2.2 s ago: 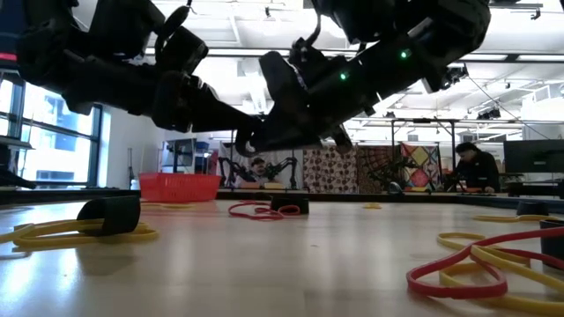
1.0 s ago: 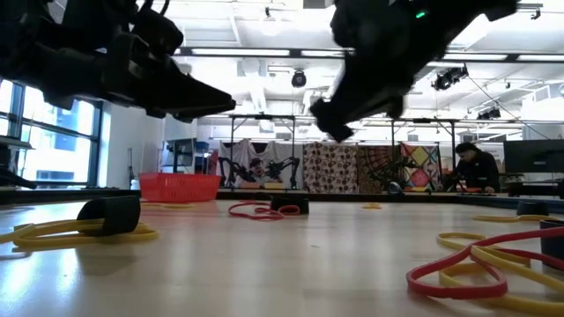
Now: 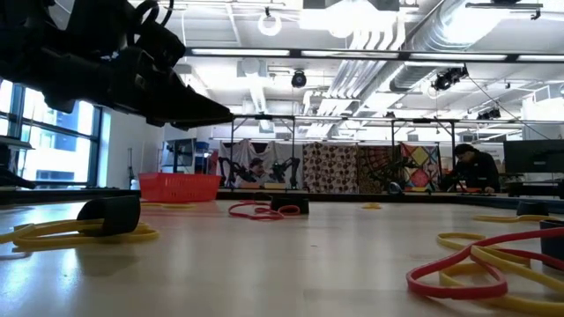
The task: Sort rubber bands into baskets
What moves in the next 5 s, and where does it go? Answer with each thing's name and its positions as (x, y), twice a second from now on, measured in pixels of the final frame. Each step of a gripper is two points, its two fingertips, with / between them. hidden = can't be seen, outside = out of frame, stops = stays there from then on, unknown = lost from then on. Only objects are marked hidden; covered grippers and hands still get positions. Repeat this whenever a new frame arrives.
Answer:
robot's left gripper: (233, 119)/(230, 116) (233, 120)/(230, 116) (233, 121)/(230, 118) (232, 125)/(228, 122) (232, 125)/(229, 122) (232, 125)/(229, 122) (232, 125)/(229, 121) (232, 125)/(229, 121) (230, 129)/(227, 125) stops
robot's right gripper: outside outside outside outside outside (388, 88)/(398, 90) (352, 140)/(367, 139) (355, 184)/(374, 182) (360, 199)/(372, 197) (361, 201)/(372, 200) (360, 211)/(370, 210)

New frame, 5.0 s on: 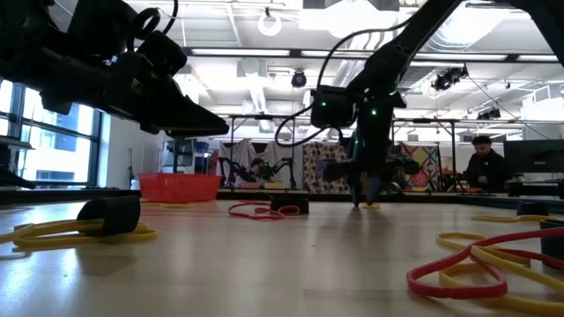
yellow rubber band: (371, 206) (360, 203) (359, 205) (359, 206) (359, 206) (359, 206) (333, 186) (311, 168) (293, 156) (281, 149) (279, 149)
robot's left gripper: (229, 131)/(225, 127) (229, 132)/(226, 128) (229, 132)/(227, 129) (228, 133)/(224, 130) (226, 139)/(222, 135) (219, 153)/(216, 151) (225, 142)/(222, 138) (259, 122)/(259, 121) (265, 100)/(263, 96) (270, 106)/(266, 104) (278, 87)/(275, 83)
robot's right gripper: (360, 211)/(370, 210) (348, 170)/(349, 170) (329, 145)/(330, 145) (340, 187)/(349, 186) (347, 207)/(354, 206) (347, 206)/(347, 206) (329, 170)/(329, 170) (292, 118)/(292, 118) (281, 93)/(281, 93) (274, 77)/(274, 77) (272, 75)/(272, 75)

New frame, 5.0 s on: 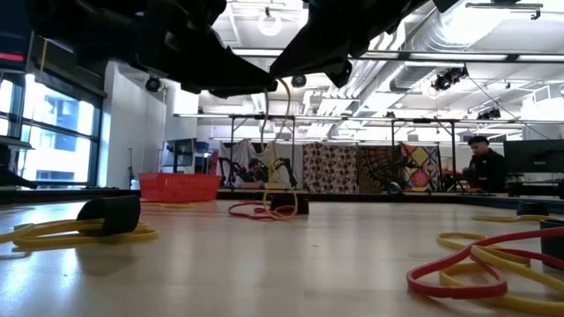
yellow rubber band: (279, 149) (256, 116) (233, 84) hidden hidden hidden hidden hidden hidden hidden hidden
robot's left gripper: (278, 87)/(275, 83) (275, 90)/(275, 90) (251, 53)/(251, 53) outside outside outside outside outside outside outside outside
robot's right gripper: (272, 75)/(272, 75) (272, 76)/(272, 76) (281, 53)/(285, 61) (304, 74)/(308, 79) (307, 78)/(311, 83) (307, 79)/(312, 83) (308, 80)/(312, 84) (308, 81)/(313, 85) (327, 74)/(327, 84) (396, 36)/(387, 62) (513, 64)/(500, 99)

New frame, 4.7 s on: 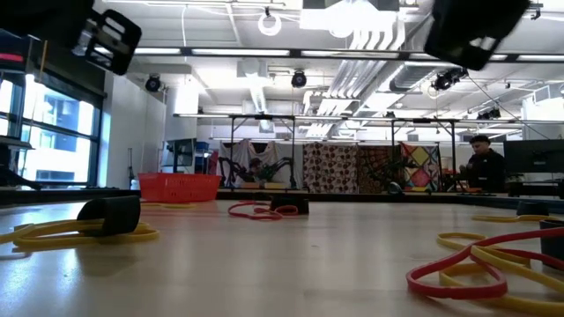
red rubber band: (486, 264) (486, 264) (486, 264) (486, 265) (486, 269) (483, 269) (495, 255) (507, 242) (519, 240) (529, 277) (529, 277)
robot's left gripper: outside outside outside outside (126, 0)/outside outside outside outside (131, 2)/(131, 2) stops
robot's right gripper: (451, 19)/(438, 54) (529, 81)/(520, 118) (482, 150)/(480, 177) (538, 194)/(527, 215) (541, 252)/(524, 261) (538, 267)/(536, 267) (509, 194)/(509, 194) (495, 190)/(495, 191) (524, 84)/(524, 84) (538, 63)/(538, 63) outside

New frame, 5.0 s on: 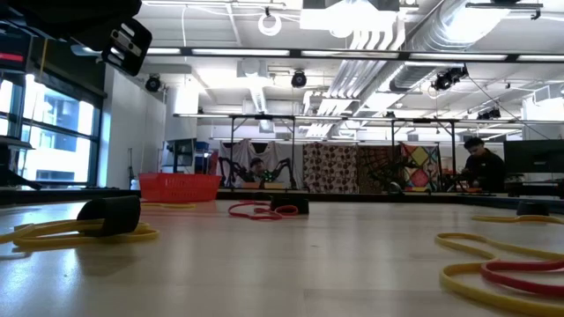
red rubber band: (264, 211) (264, 211) (264, 211) (264, 211) (264, 211) (264, 211) (264, 211) (263, 211) (259, 196) (217, 151) hidden
robot's left gripper: (133, 3)/(133, 2) (132, 5)/(132, 5) (132, 5)/(132, 5) (168, 53)/(168, 53) (201, 91)/(201, 91) (235, 161)/(235, 160) (250, 192)/(252, 192) (254, 211)/(255, 213) (247, 182)/(247, 182) (221, 107)/(221, 107) (195, 104)/(195, 104)
robot's right gripper: outside outside outside outside outside (514, 13)/(514, 13) (452, 17)/(452, 17) (445, 19)/(445, 19) (442, 17)/(442, 17) (418, 48)/(418, 48) (407, 38)/(407, 38)

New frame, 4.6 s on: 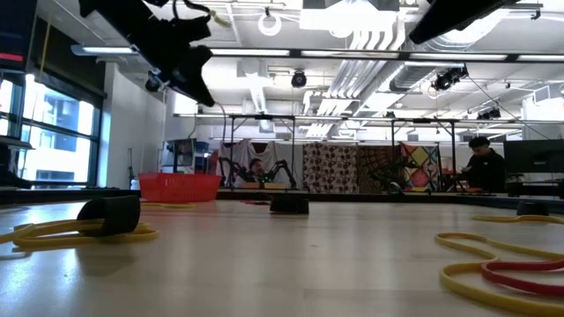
yellow rubber band: (46, 232) (46, 232) (46, 232) (46, 232) (46, 232) (46, 232) (46, 232) (46, 232) (46, 232) (46, 229) (46, 221)
robot's left gripper: (213, 104)/(213, 104) (193, 108)/(193, 108) (186, 146)/(186, 146) (180, 167)/(181, 168) (182, 164)/(186, 167) (192, 127)/(196, 130) (146, 117)/(141, 113) (106, 159)/(98, 154) (83, 217)/(71, 217) (88, 237)/(77, 240) (108, 183)/(108, 183)
robot's right gripper: (413, 44)/(413, 44) (407, 39)/(407, 39) (407, 38)/(407, 38) (405, 39)/(405, 39) (394, 47)/(394, 47) stops

